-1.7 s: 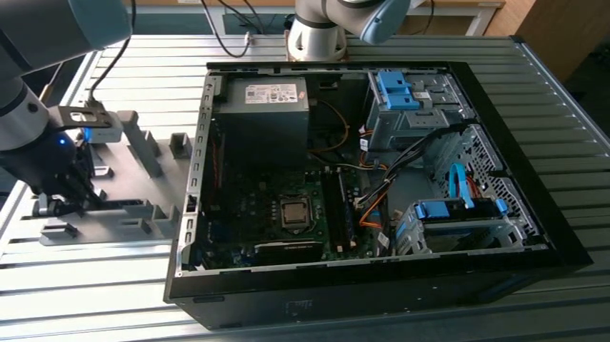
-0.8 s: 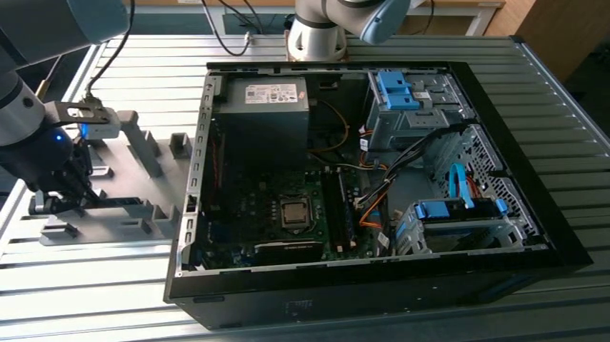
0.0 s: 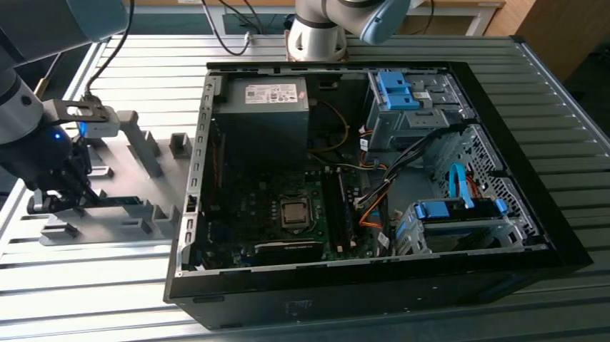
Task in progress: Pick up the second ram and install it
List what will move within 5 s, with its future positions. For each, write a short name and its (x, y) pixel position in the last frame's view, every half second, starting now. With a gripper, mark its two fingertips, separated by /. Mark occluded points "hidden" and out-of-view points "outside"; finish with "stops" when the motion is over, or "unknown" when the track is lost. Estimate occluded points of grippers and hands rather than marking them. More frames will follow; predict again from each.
RAM stick: (94, 202) (94, 202) (93, 201) (92, 200) (91, 198) (90, 197) (88, 195) (86, 194) (84, 192) (82, 190) (80, 188)
gripper: (91, 208)/(90, 210) (90, 208)/(89, 210) (89, 207)/(88, 209) (88, 206)/(87, 208) (87, 205)/(86, 207) (85, 203)/(85, 205) (83, 201)/(83, 204) (81, 199)/(80, 202) (79, 197)/(78, 200) (77, 196)/(76, 198) (75, 194)/(74, 196)

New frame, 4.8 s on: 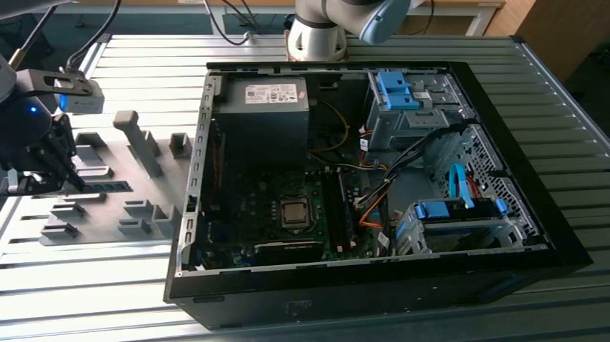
RAM stick: (81, 189) (80, 187) (78, 185) (77, 184) (76, 182) (74, 180) (72, 177) (70, 175) (67, 173) (65, 171) (62, 168)
gripper: (76, 194)/(75, 197) (74, 193)/(73, 195) (72, 191)/(71, 193) (70, 189)/(69, 191) (69, 188)/(68, 190) (67, 186)/(66, 188) (64, 184)/(63, 186) (62, 181)/(61, 184) (59, 179)/(58, 181) (56, 177)/(55, 179) (54, 174)/(53, 176)

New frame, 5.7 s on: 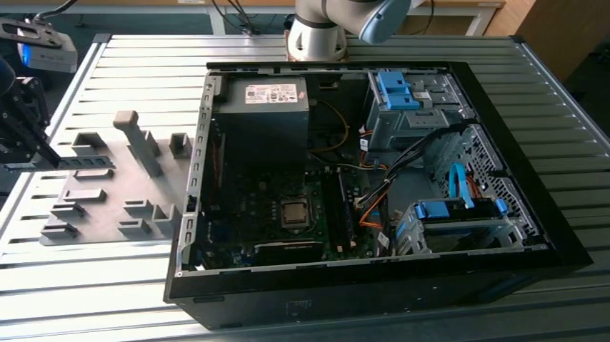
RAM stick: (59, 164) (57, 162) (54, 159) (51, 156) (49, 153) (46, 150) (42, 147) (39, 143) (36, 138) (31, 134) (27, 129)
gripper: (50, 171)/(49, 173) (48, 168)/(46, 171) (45, 166)/(44, 168) (42, 164)/(41, 166) (40, 161)/(38, 163) (36, 158)/(35, 160) (32, 154)/(31, 157) (28, 150)/(27, 153) (24, 147)/(23, 149) (20, 143)/(18, 145) (16, 139)/(14, 141)

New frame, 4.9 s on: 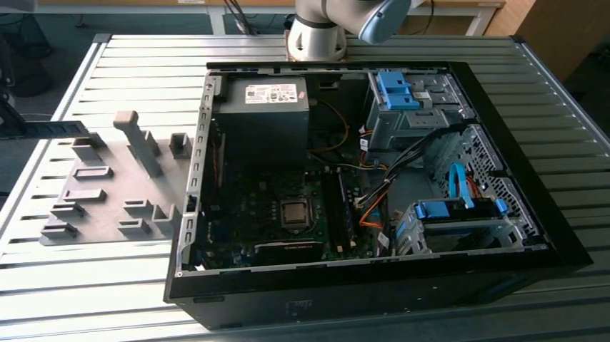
RAM stick: (28, 130) (25, 127) (23, 124) (24, 124) (26, 124) (27, 124) (29, 124) (32, 124) (34, 124) (37, 124) (40, 124)
gripper: (16, 140)/(15, 142) (13, 136)/(11, 138) (10, 133)/(8, 136) (10, 133)/(8, 136) (11, 133)/(10, 136) (14, 133)/(12, 136) (16, 133)/(15, 135) (19, 133)/(17, 135) (22, 133)/(20, 135) (24, 133)/(23, 135) (27, 132)/(26, 135)

